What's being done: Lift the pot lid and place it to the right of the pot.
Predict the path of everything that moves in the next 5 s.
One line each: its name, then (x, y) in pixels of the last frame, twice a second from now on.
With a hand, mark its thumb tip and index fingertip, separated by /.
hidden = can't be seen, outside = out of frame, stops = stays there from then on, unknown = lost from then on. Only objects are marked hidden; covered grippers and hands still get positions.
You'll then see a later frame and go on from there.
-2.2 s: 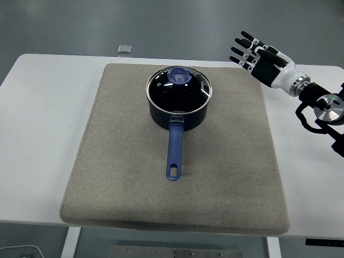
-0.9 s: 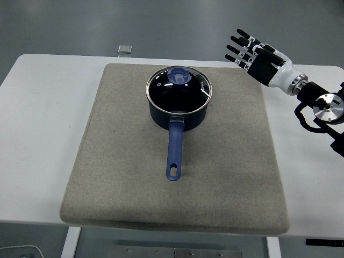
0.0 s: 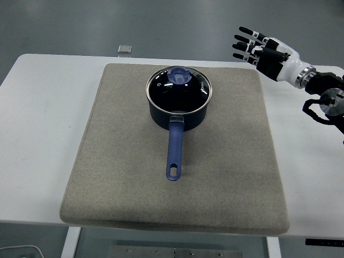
black and white robot hand: (237, 45)/(240, 28) (208, 52)/(209, 25) (194, 67)/(187, 33) (185, 78)/(168, 45) (188, 87)/(161, 59) (188, 87)/(163, 60) (190, 89)/(164, 63) (186, 92)/(163, 71) stops

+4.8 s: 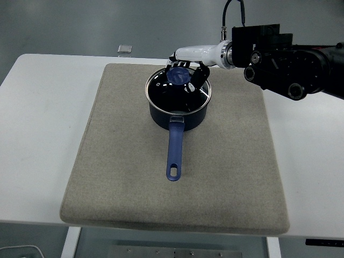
glass lid with blue knob: (178, 90) (180, 91) (180, 92) (185, 84) (201, 77) (225, 72) (240, 81) (243, 91) (246, 98) (245, 101) (243, 102)
black and white robot hand: (185, 91)/(165, 71) (185, 90)/(167, 72) (186, 91)/(167, 73) (193, 82)/(174, 66) (208, 75)/(191, 59) (231, 71)/(216, 55) (245, 79)/(232, 64) (249, 89)/(237, 74) (252, 97)/(241, 82) (251, 100)/(240, 86) (251, 95)/(238, 71)

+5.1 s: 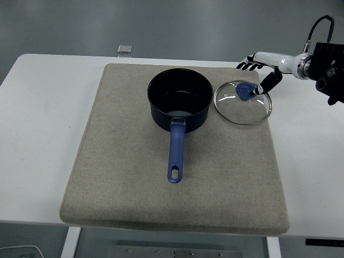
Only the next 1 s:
black and white robot hand: (250, 94)/(237, 68) (231, 69)/(228, 41) (229, 52)/(231, 26)

